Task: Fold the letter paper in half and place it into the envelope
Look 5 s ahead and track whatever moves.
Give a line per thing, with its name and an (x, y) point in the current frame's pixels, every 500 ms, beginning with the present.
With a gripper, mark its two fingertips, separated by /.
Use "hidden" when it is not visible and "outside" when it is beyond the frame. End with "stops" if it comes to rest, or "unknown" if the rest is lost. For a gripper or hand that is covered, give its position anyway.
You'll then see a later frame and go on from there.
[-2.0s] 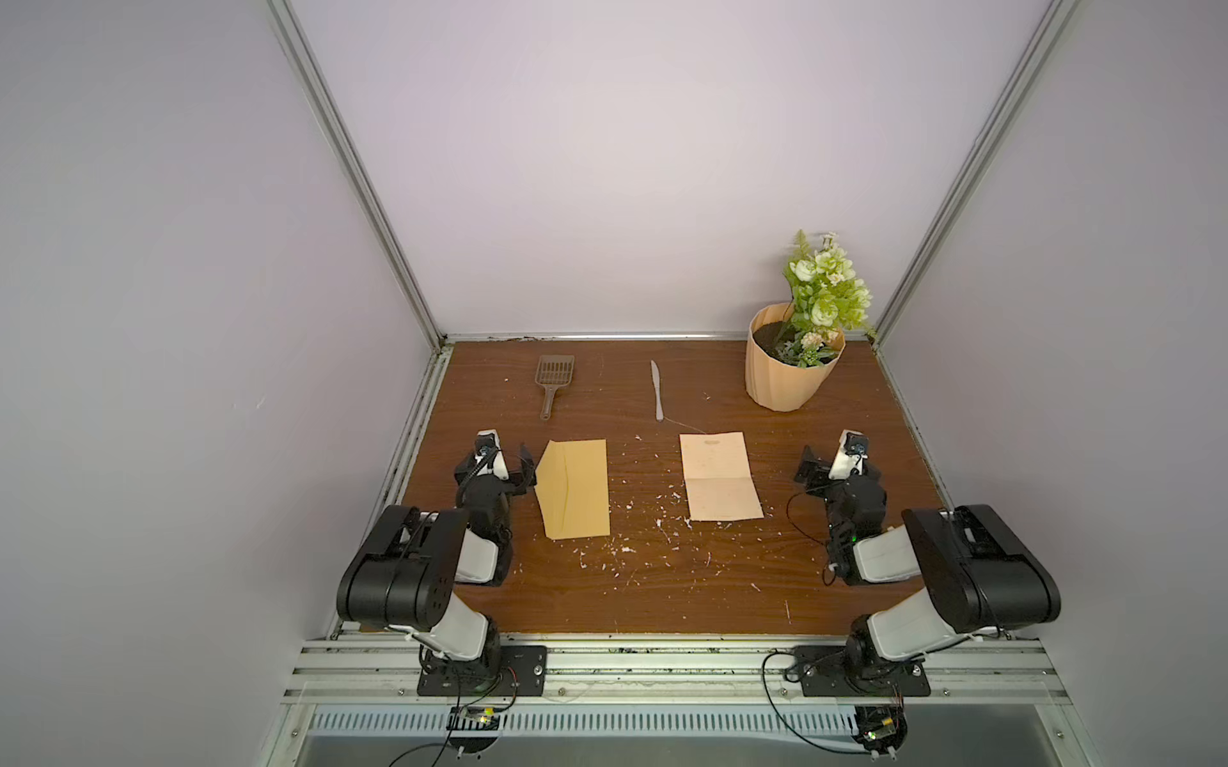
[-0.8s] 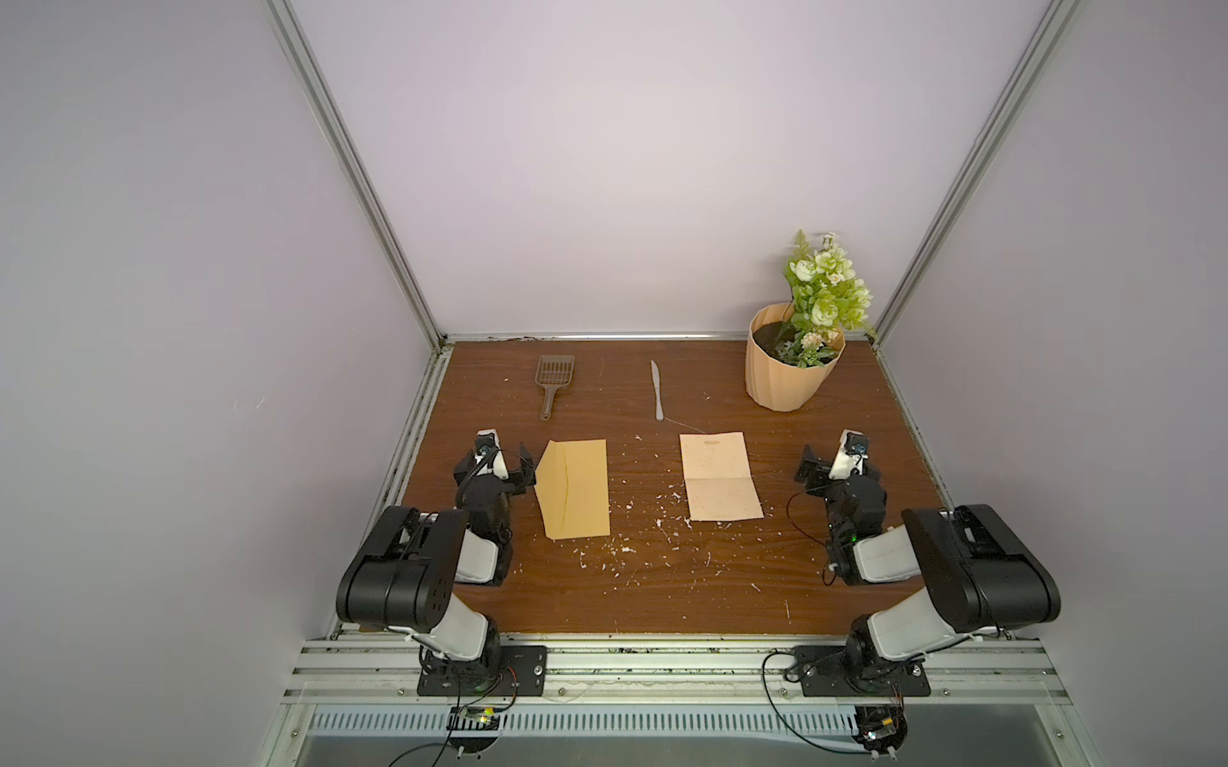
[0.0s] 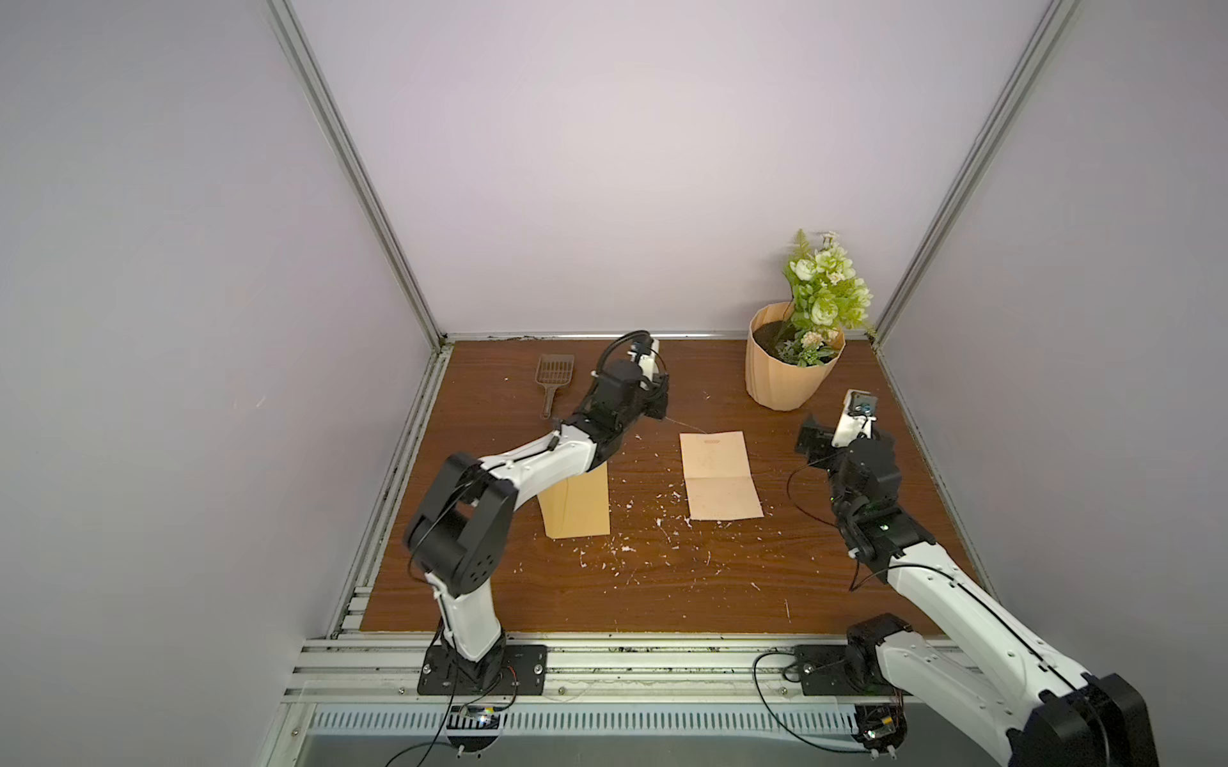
pink and cream letter paper: (719, 477) (719, 477) (719, 477) (719, 477) (719, 477) (719, 477) (714, 476) (691, 497) (687, 513) (695, 502) (705, 494)
robot's left gripper: (661, 376)/(661, 376) (708, 418)/(708, 418) (712, 446)/(712, 446) (711, 451)/(711, 451) (711, 452)/(711, 452) (712, 452)/(712, 452) (708, 450)/(719, 454) (701, 410)/(717, 414) (671, 423)/(682, 425) (663, 437)/(673, 440) (660, 444)/(669, 447)
robot's right gripper: (811, 413)/(867, 419) (779, 441)/(829, 424) (768, 464)/(805, 432) (757, 524)/(766, 480) (750, 512)/(755, 473) (747, 503)/(747, 498) (733, 502)/(733, 502) (717, 539)/(717, 539) (700, 550)/(700, 550) (702, 537)/(702, 537) (705, 528)/(705, 528)

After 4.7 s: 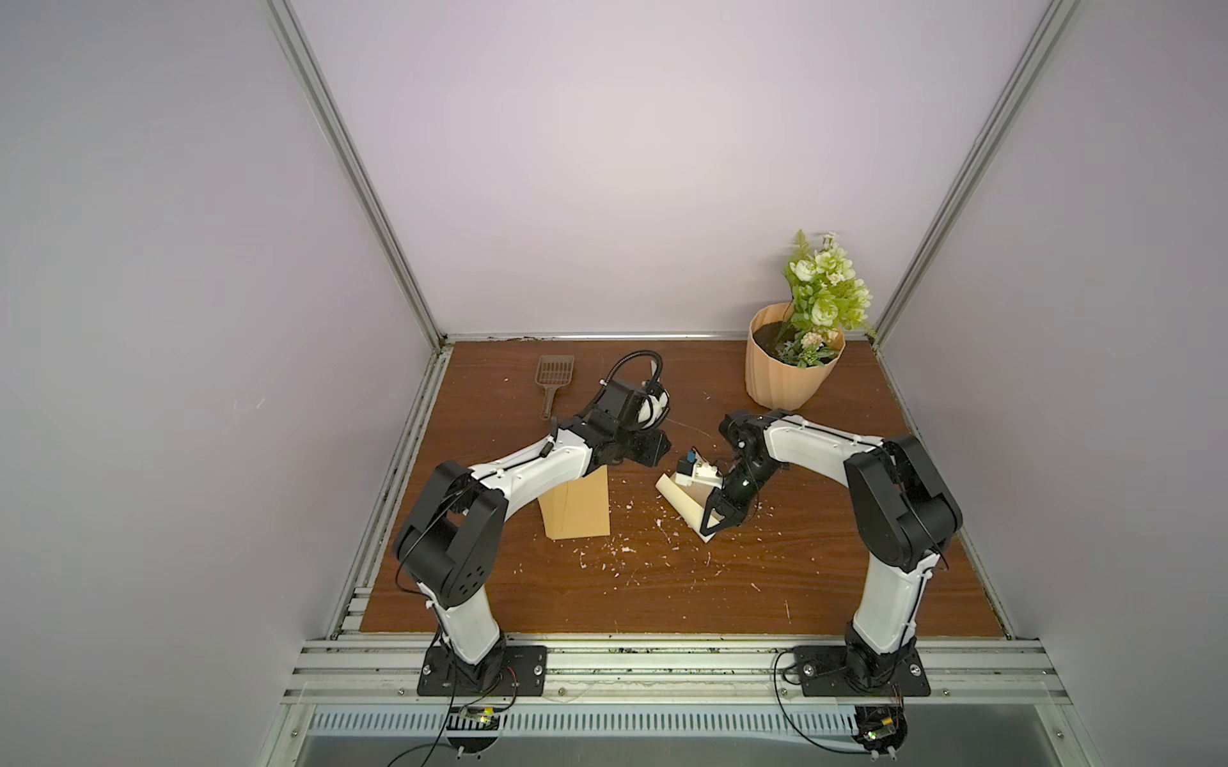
pink and cream letter paper: (698, 500) (710, 490) (721, 479) (723, 477) (719, 482) (716, 487) (714, 491) (714, 491) (714, 489) stops
robot's left gripper: (660, 443)/(670, 446) (659, 446)/(668, 449) (666, 459)/(674, 463) (681, 459)/(689, 462) (687, 465)/(694, 468) (692, 470)/(692, 470) (690, 474)/(690, 474) (684, 482)/(684, 482) stops
robot's right gripper: (701, 532)/(701, 532) (704, 521)/(704, 521) (715, 502)/(715, 502) (728, 495)/(728, 495) (733, 496)/(733, 496) (732, 502)/(732, 502) (732, 503)/(732, 503) (731, 503)/(731, 503) (725, 503)/(735, 499) (738, 484)/(752, 475) (743, 455)/(743, 455)

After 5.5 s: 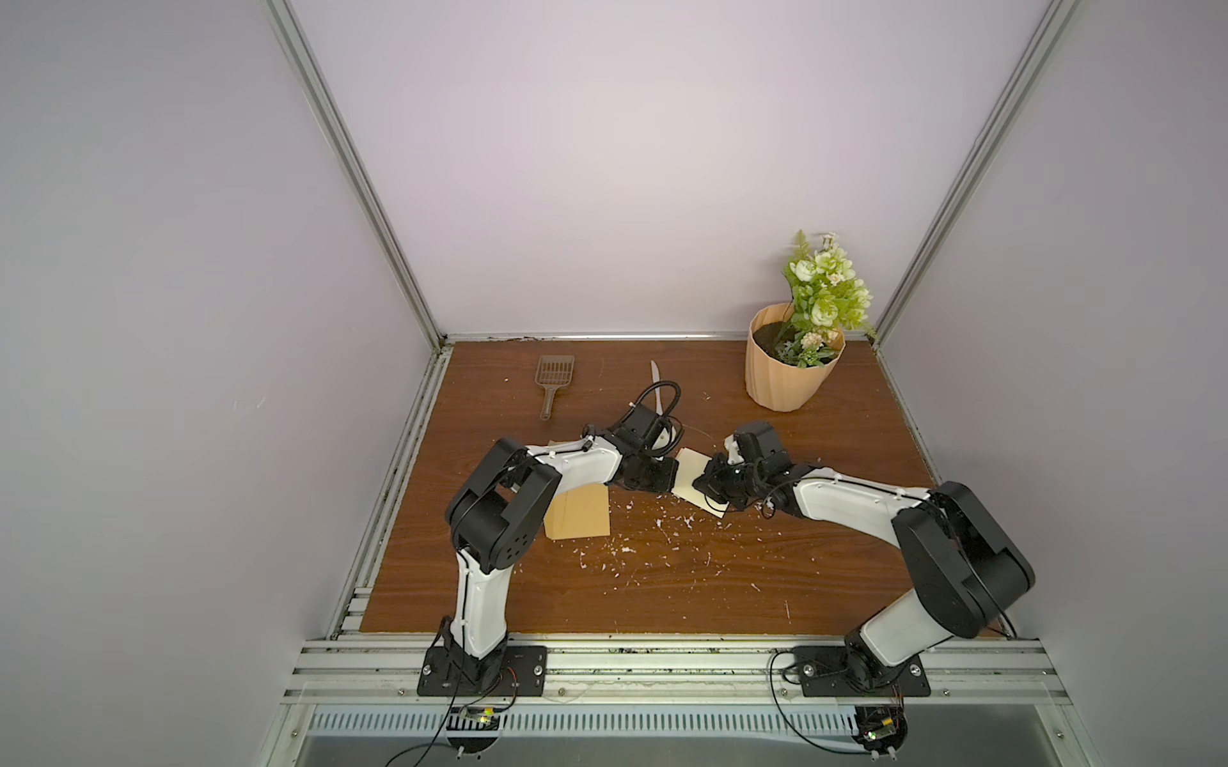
robot's right gripper: (692, 480)/(692, 480) (672, 483)/(672, 483) (673, 489)/(673, 489) (690, 507)/(690, 507) (687, 497)/(687, 497) (681, 494)/(681, 494) (686, 503)/(686, 503) (699, 506)/(699, 506) (686, 483)/(686, 483) (692, 496)/(692, 496) (706, 496)/(706, 496)

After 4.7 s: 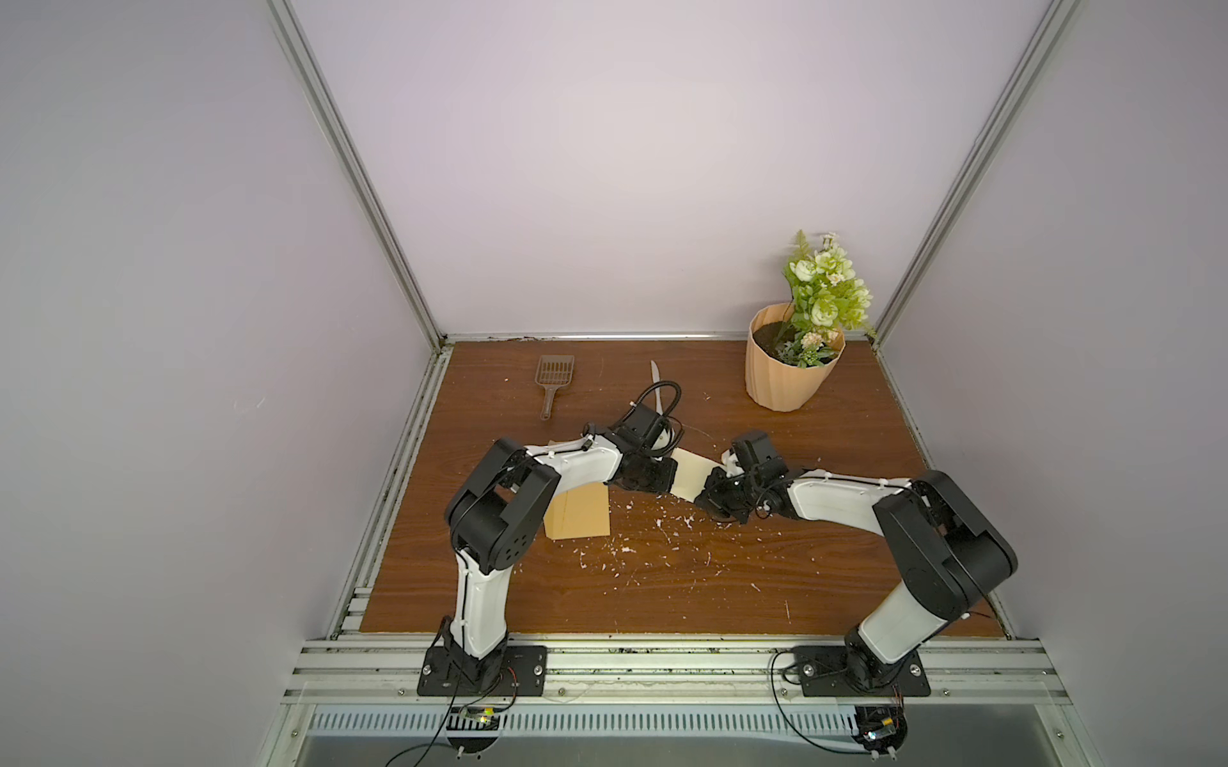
robot's left gripper: (668, 485)/(668, 485) (668, 486)/(668, 486) (659, 480)/(672, 482) (698, 414)/(711, 416) (704, 446)/(713, 448) (679, 476)/(684, 477) stops
robot's right gripper: (697, 498)/(697, 498) (710, 500)/(710, 500) (714, 503)/(714, 503) (710, 478)/(726, 484) (724, 503)/(748, 514) (726, 520)/(751, 533) (724, 515)/(746, 528) (716, 495)/(734, 508) (714, 494)/(726, 505) (711, 502)/(721, 511) (714, 515)/(715, 515)

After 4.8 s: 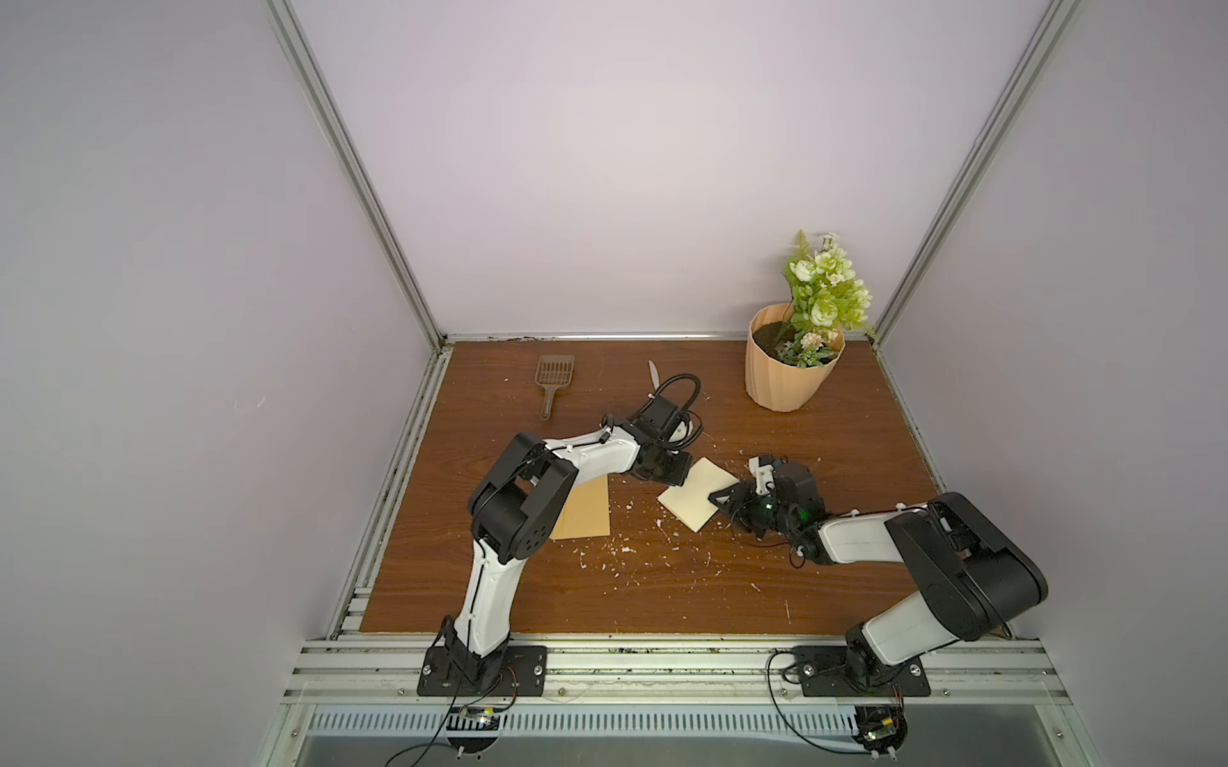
pink and cream letter paper: (698, 495) (701, 479) (704, 431) (696, 384) (681, 388) (677, 396) (676, 423) (655, 465) (642, 493) (645, 499) (643, 508)
brown envelope: (574, 489) (574, 489) (574, 489) (574, 489) (574, 489) (573, 476) (595, 450) (640, 473) (657, 514) (651, 522) (648, 526)
robot's left gripper: (682, 477)/(684, 477) (673, 475)/(690, 479) (592, 396)/(614, 393) (534, 467)/(556, 457) (528, 487)/(549, 475) (544, 487)/(544, 487) (575, 404)/(575, 404) (622, 444)/(622, 444) (642, 477)/(642, 477) (641, 492)/(641, 492) (640, 493)/(640, 493)
robot's right gripper: (711, 508)/(718, 515) (712, 505)/(712, 505) (718, 420)/(719, 420) (704, 389)/(704, 389) (686, 387)/(686, 387) (687, 392)/(687, 392) (705, 409)/(705, 409) (672, 452)/(672, 452) (649, 482)/(649, 482) stops

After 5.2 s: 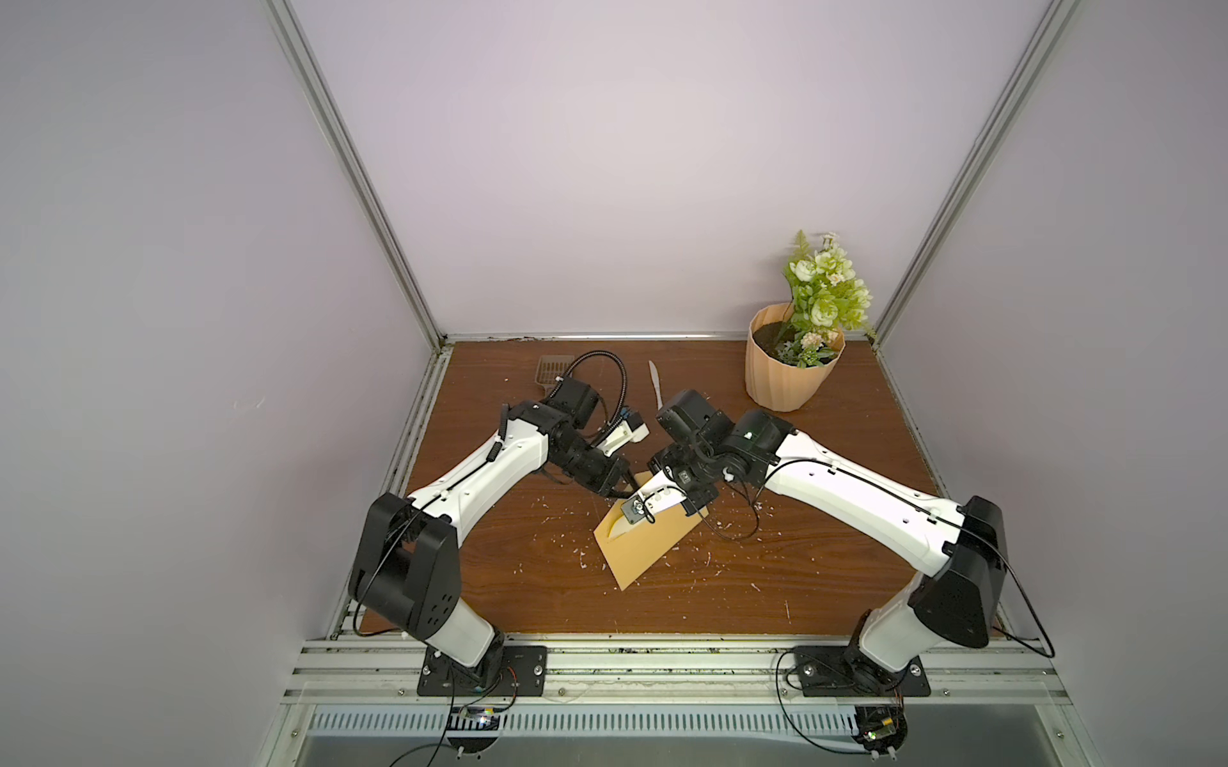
robot's right gripper: (654, 488)/(654, 488) (651, 485)/(651, 485) (649, 505)/(649, 505) (649, 502)/(649, 501) (643, 510)/(643, 510) (645, 516)/(645, 516) (643, 516)/(643, 516) (646, 521)/(642, 515) (647, 515)/(646, 514) (649, 508)/(649, 508) (653, 505)/(653, 505)

